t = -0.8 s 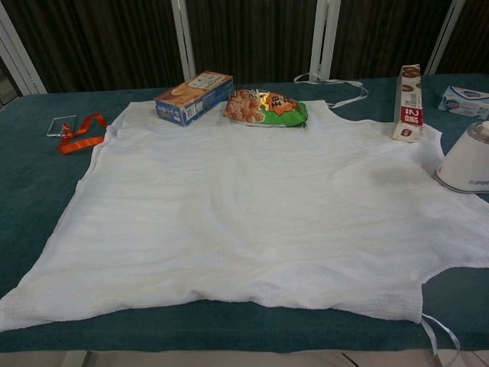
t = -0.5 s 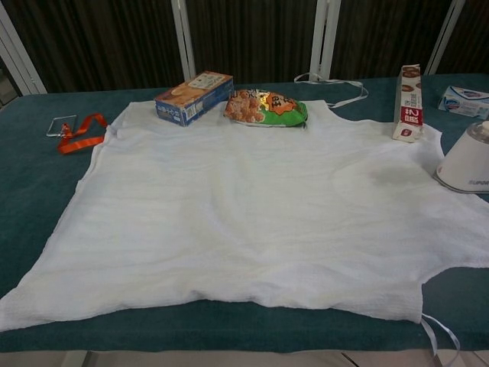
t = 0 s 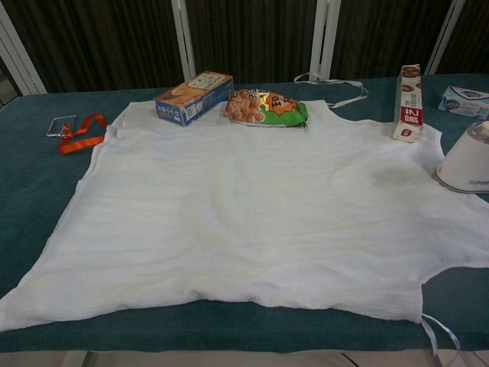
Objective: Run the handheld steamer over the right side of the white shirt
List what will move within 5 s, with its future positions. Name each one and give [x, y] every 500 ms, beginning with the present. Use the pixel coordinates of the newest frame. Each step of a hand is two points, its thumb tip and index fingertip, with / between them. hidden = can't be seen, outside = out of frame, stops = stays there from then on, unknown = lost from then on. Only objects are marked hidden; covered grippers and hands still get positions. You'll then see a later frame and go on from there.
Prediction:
white handheld steamer: [470, 161] [471, 162] [472, 165] [472, 169] [470, 170] [465, 165] [446, 141] [409, 144] [366, 174] [347, 208] [349, 197]
right robot hand: outside outside outside outside outside outside [483, 151]/[464, 109] [444, 157]/[419, 122] [397, 182]/[367, 150] [383, 215]/[346, 181] [382, 204]/[348, 172]

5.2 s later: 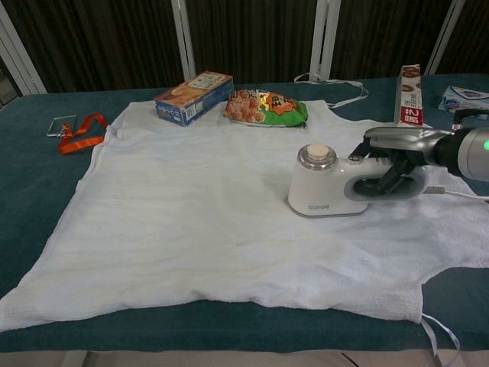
white handheld steamer: [352, 180] [384, 149] [399, 177] [419, 218] [439, 178] [457, 155] [472, 156] [473, 167] [476, 172] [479, 174] hidden
right robot hand: [381, 189]/[352, 158] [406, 157]/[381, 127] [430, 183]/[396, 151] [469, 229]/[419, 191] [487, 187]/[448, 154] [487, 163]/[467, 130] outside outside outside outside outside

